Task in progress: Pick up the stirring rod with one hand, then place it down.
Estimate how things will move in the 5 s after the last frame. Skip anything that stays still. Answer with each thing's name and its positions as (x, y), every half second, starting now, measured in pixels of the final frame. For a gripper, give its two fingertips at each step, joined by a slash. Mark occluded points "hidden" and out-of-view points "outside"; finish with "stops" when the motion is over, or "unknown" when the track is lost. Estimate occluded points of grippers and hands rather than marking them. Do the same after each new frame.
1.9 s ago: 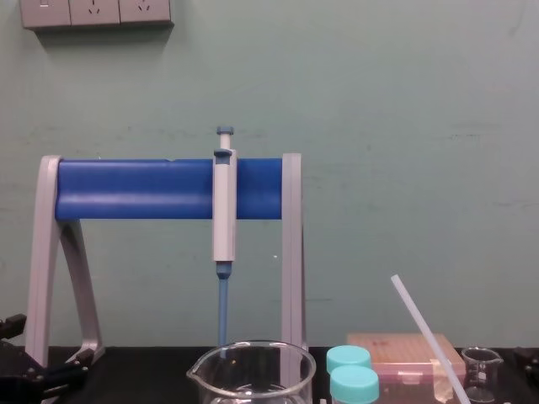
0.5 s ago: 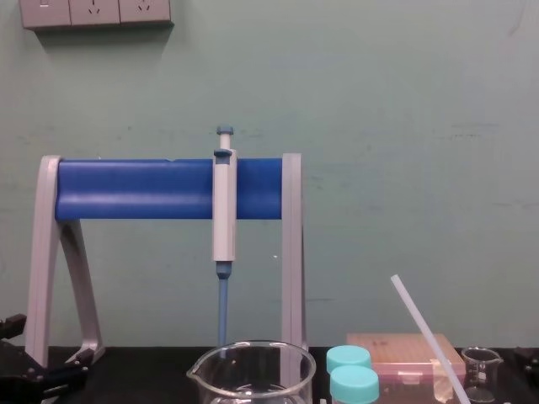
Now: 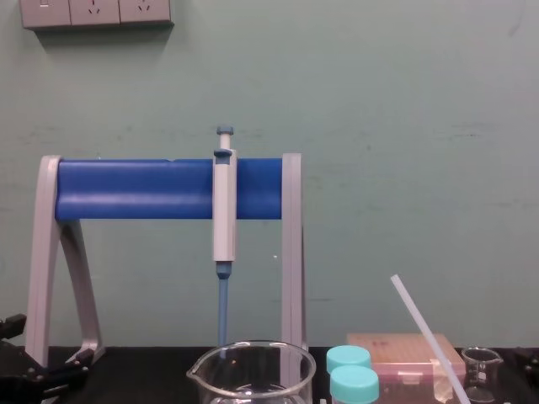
white stirring rod: (449, 373) (449, 373) (449, 373) (449, 373) (449, 373) (449, 373) (449, 373) (449, 373) (450, 373) (453, 367) (457, 358)
right gripper: (517, 357)/(537, 330) (515, 321)/(537, 287) (462, 277)/(522, 234) (409, 278)/(459, 247) (399, 299)/(444, 274) (389, 320)/(431, 299) (387, 329)/(430, 308) (390, 331)/(427, 314) (400, 327)/(419, 317) (407, 318)/(418, 312) (413, 307)/(422, 302)

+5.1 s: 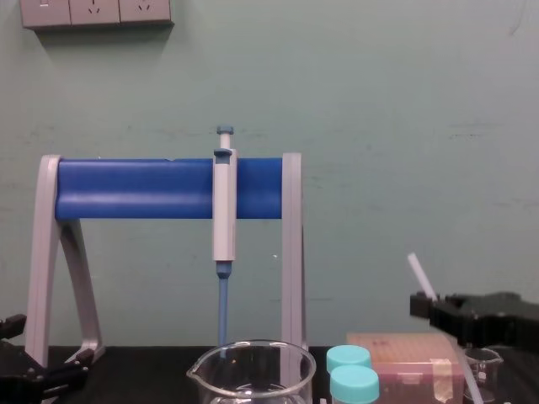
white stirring rod: (458, 356) (465, 301) (482, 257) (510, 254) (526, 274) stops
right gripper: (414, 305)/(423, 300) (424, 242)/(433, 237) (445, 195)/(455, 190) (474, 190)/(485, 184) (491, 208)/(503, 203) stops

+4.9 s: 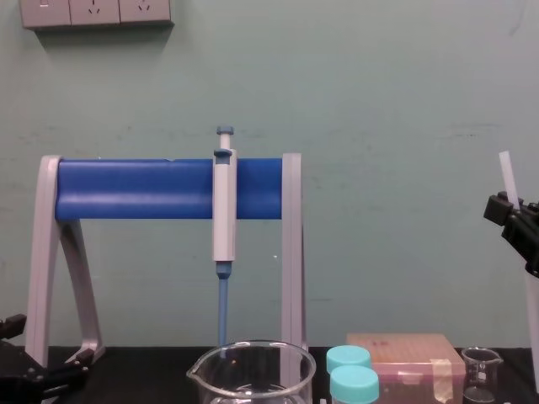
white stirring rod: (526, 272) (526, 272) (505, 283) (484, 294) (465, 306) (456, 327) (454, 357) (458, 363) (457, 368) (453, 370) (450, 372)
right gripper: (490, 207)/(502, 202) (490, 207)/(502, 202) (468, 220)/(479, 215) (446, 234)/(456, 228) (424, 247)/(435, 241) (416, 270)/(425, 263) (411, 303)/(420, 297) (413, 312)/(421, 306) (409, 318)/(424, 307) (401, 323)/(428, 302) (394, 327)/(431, 297)

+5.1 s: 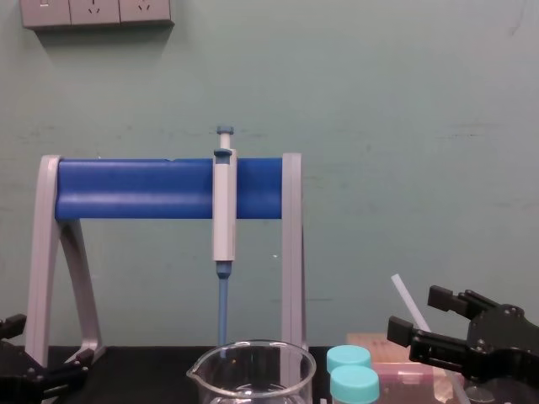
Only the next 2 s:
right gripper: (392, 328)/(432, 296) (417, 297)/(465, 270) (442, 265)/(499, 244) (466, 267)/(526, 247) (483, 309)/(537, 284)

